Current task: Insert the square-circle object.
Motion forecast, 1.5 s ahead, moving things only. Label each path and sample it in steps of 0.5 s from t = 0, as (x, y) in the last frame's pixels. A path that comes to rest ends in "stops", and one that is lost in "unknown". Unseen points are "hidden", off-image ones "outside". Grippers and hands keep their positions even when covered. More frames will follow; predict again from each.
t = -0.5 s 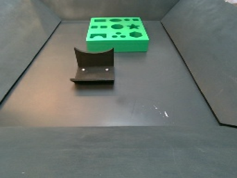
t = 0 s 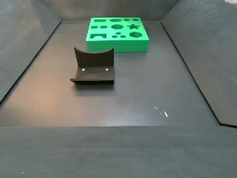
red two-pronged square-circle peg: hidden (134, 1) (133, 4) (133, 8)

